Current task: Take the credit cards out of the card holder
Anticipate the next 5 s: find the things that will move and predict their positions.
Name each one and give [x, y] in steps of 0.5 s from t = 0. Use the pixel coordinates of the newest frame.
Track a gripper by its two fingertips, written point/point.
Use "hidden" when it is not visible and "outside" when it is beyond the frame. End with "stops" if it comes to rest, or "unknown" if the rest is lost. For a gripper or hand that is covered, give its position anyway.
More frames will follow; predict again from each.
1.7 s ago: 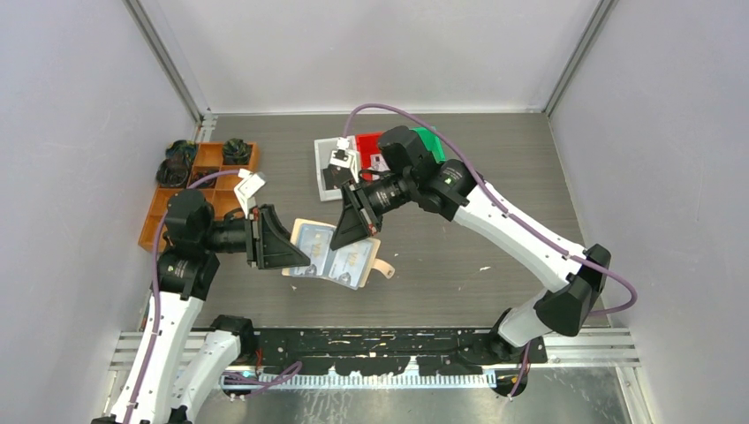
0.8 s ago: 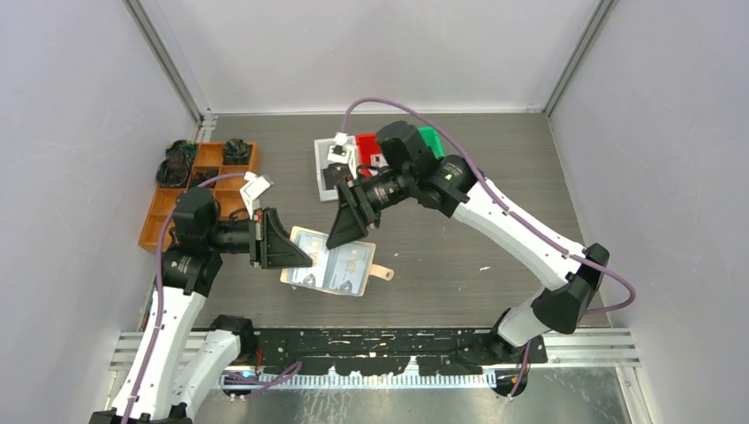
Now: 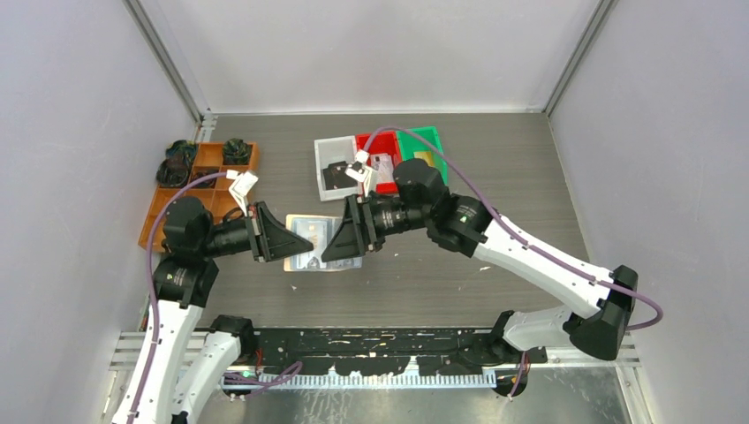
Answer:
tan card holder with clear sleeves: [323, 242] [322, 240] [320, 237] [319, 237] [321, 240] [321, 240] [318, 237] [312, 237] [307, 238] [305, 238] [304, 247]
robot's right gripper: [323, 255]/[333, 251] [319, 254]/[328, 250] [317, 241]/[323, 240] [319, 241]/[319, 241] [324, 241]/[324, 241] [326, 239]/[328, 239] [318, 236]/[321, 236] [317, 240]/[317, 240] [325, 240]/[325, 240] [326, 238]/[327, 238] [316, 246]/[319, 246]

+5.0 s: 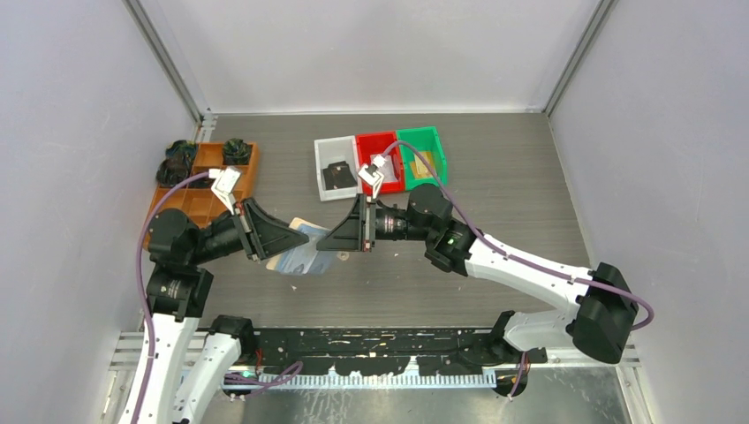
tan card holder with clear sleeves: [304, 247] [304, 246] [305, 243] [305, 241] [308, 238] [312, 232] [313, 224] [306, 206] [300, 198] stops
silver credit card: [295, 244] [294, 241] [294, 237] [294, 235] [297, 232] [300, 226] [302, 219] [316, 213] [322, 209] [318, 205] [312, 201]
robot's left gripper: [308, 233]/[308, 235] [306, 228]/[307, 229] [301, 218]/[302, 219] [300, 216]/[301, 217] [303, 216]/[304, 216] [304, 204]/[305, 204] [305, 199]/[305, 199] [295, 177]/[296, 176] stops
robot's right gripper: [317, 245]/[320, 245] [315, 247]/[316, 247] [317, 242]/[317, 242] [317, 240]/[317, 240] [324, 240]/[323, 240] [326, 226]/[325, 226] [327, 222]/[327, 222] [335, 218]/[335, 218] [337, 217]/[337, 217] [324, 206]/[324, 207] [322, 204]/[320, 204]

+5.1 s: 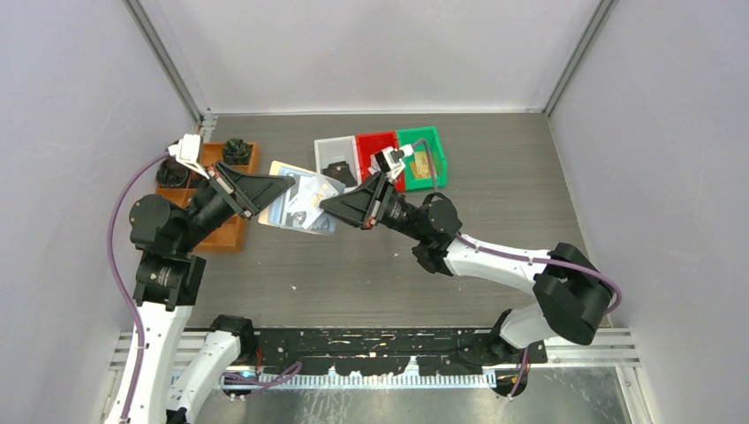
tan card holder with clear sleeves: [300, 198] [300, 199] [298, 200] [299, 223] [301, 235] [304, 239] [306, 246] [309, 258] [307, 265] [305, 260] [305, 253]
silver credit card: [311, 200] [322, 203] [369, 167] [379, 168] stops
robot's left gripper: [291, 176]/[292, 176] [291, 177]/[291, 177] [290, 179]/[291, 179] [296, 205]/[297, 205] [299, 216]/[300, 217] [302, 216]/[303, 217] [303, 221]/[303, 223] [304, 235]/[305, 237] [304, 236]/[305, 238] [303, 231]/[304, 233] [303, 230]/[303, 232]
robot's right gripper: [320, 202]/[318, 203] [331, 203]/[331, 203] [376, 169]/[377, 169] [385, 162]/[386, 162] [384, 166]/[384, 166] [370, 169]/[391, 168] [350, 173]/[369, 166] [330, 246]/[336, 233] [336, 256]/[338, 245] [342, 252]/[348, 242] [345, 237]/[351, 231]

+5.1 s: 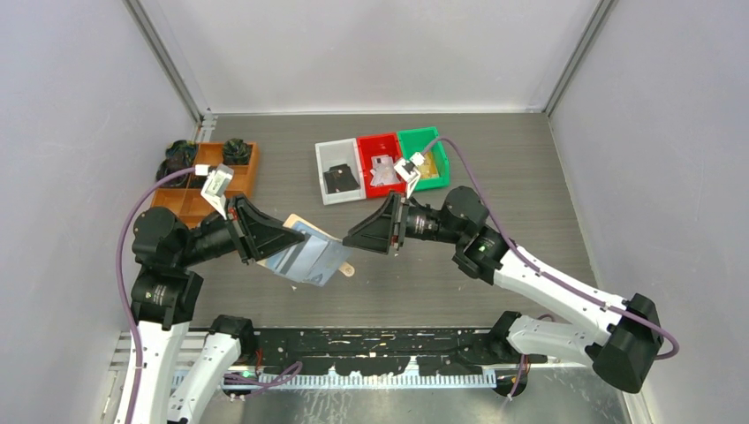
tan card holder with clear sleeves: [304, 251] [306, 254] [310, 255] [319, 255] [314, 246] [302, 241] [297, 241] stops
robot's left gripper: [303, 230]/[303, 232] [303, 230]/[304, 231] [300, 228]/[301, 231] [298, 235]/[300, 241] [294, 234]/[303, 261] [285, 229]/[300, 263] [283, 227]/[299, 259] [283, 229]/[299, 261] [285, 233]/[299, 264] stops
robot's right gripper: [343, 240]/[348, 232] [322, 266]/[320, 256] [312, 258]/[313, 257] [314, 251]/[315, 250] [305, 237]/[306, 237] [304, 235]/[306, 235] [301, 238]/[304, 238] [302, 236]/[305, 236] [304, 238]/[307, 237] [295, 238]/[299, 237] [298, 240]/[301, 239]

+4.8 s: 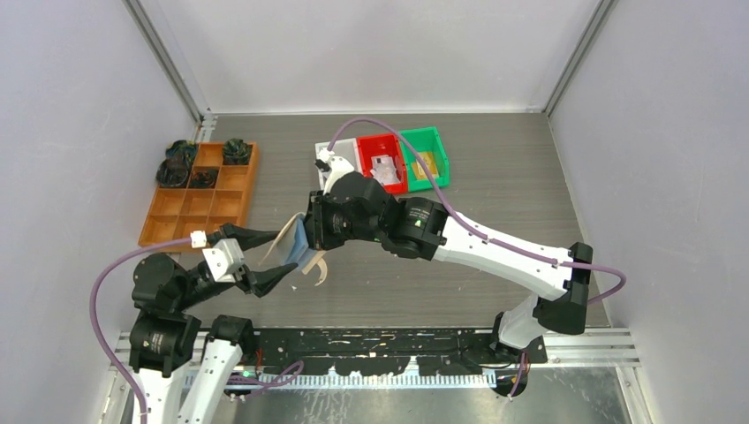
tan card holder with clear sleeves: [296, 242] [296, 243] [293, 243] [298, 245] [298, 251] [300, 251] [302, 251] [311, 259] [319, 276] [318, 283] [314, 289]
robot's left gripper: [283, 232]/[297, 261] [284, 238]/[297, 267] [279, 228]/[295, 254] [272, 226]/[288, 249] [272, 233]/[283, 248] [280, 243]/[284, 249] [283, 242]/[285, 245] [291, 248]/[292, 251] [300, 266]/[300, 268] [300, 260]/[300, 281] [303, 271]/[302, 277]
robot's right gripper: [296, 238]/[299, 237] [298, 240]/[301, 239] [297, 238]/[301, 237] [298, 239]/[301, 238] [301, 251]/[304, 250] [301, 258]/[304, 256] [320, 270]/[337, 248] [331, 272]/[344, 238] [308, 270]/[311, 248] [295, 263]/[295, 261] [297, 271]/[297, 269]

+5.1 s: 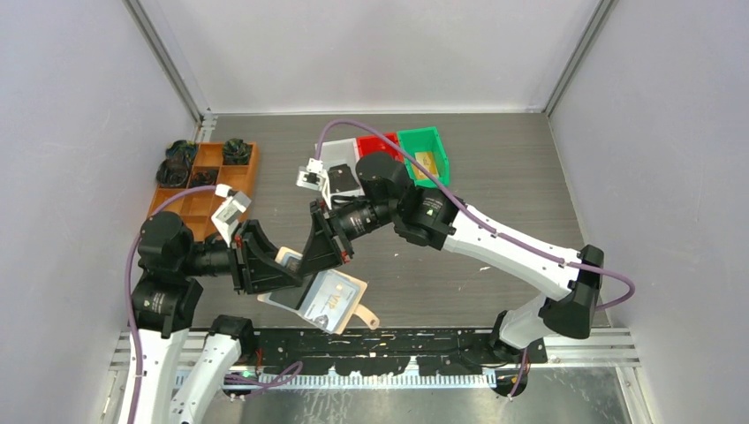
tan card holder with clear sleeves: [314, 290] [304, 269] [304, 254] [310, 256] [316, 264] [319, 266] [316, 259] [305, 236] stops
robot's left gripper: [303, 271]/[302, 278] [303, 259]/[303, 260] [301, 239]/[302, 240] [303, 239]/[303, 240] [302, 238]/[303, 250] [307, 259]/[306, 264] [307, 257]/[307, 259] [301, 233]/[302, 234] stops
robot's right gripper: [297, 271]/[297, 269] [303, 217]/[309, 208] [327, 233]/[337, 220] [323, 254]/[324, 235] [319, 258]/[319, 257] [318, 260]/[318, 259] [318, 249]/[321, 241] [338, 211]/[344, 206] [316, 241]/[321, 239] [313, 246]/[317, 243] [310, 248]/[310, 248]

